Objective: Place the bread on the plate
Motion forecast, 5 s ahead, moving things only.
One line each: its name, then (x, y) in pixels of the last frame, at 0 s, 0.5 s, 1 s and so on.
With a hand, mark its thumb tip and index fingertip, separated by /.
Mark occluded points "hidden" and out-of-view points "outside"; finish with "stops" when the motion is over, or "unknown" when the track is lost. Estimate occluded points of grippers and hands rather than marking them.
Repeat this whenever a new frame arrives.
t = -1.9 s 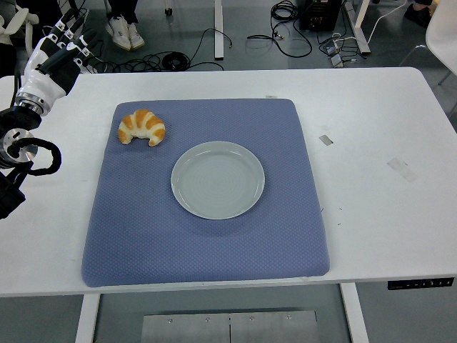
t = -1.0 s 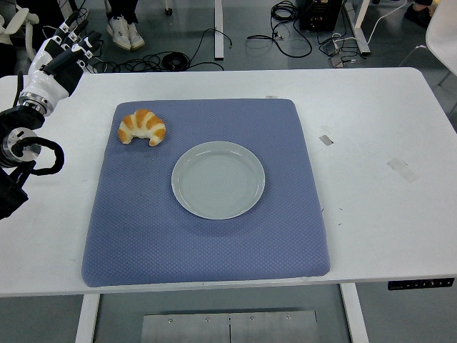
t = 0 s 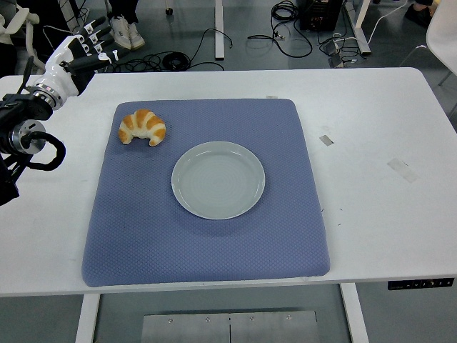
croissant: (141, 127) (141, 127) (141, 127) (141, 127) (141, 127) (141, 127) (141, 127) (140, 120) (139, 110) (174, 121) (197, 143)
five-fingered robot hand: (127, 52)/(104, 19) (136, 78)/(120, 34) (139, 102)/(131, 55) (136, 120)/(135, 71) (140, 134)/(144, 86) (141, 137)/(145, 89) (146, 141)/(149, 95) (145, 128)/(149, 95) (142, 112)/(149, 94) (177, 123)/(186, 104) (201, 145)/(211, 126)

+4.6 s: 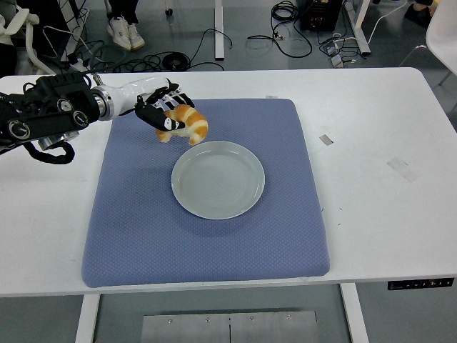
croissant: (182, 124) (201, 149) (209, 158) (215, 166) (214, 172) (216, 175) stops
five-fingered robot hand: (185, 125)/(194, 106) (205, 150)/(216, 132) (213, 159)/(223, 140) (218, 167)/(229, 149) (217, 173)/(228, 154) (219, 176)/(230, 156) (219, 176)/(231, 136) (210, 143)/(217, 90) (195, 102)/(184, 48) (189, 79)/(171, 36) (176, 59)/(155, 29)

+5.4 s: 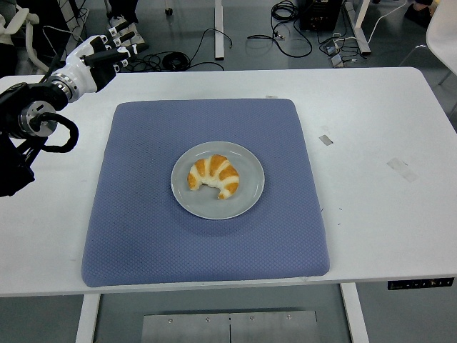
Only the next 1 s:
five-fingered robot hand: (149, 46)/(129, 24) (138, 35)/(122, 20) (133, 48)/(119, 34)

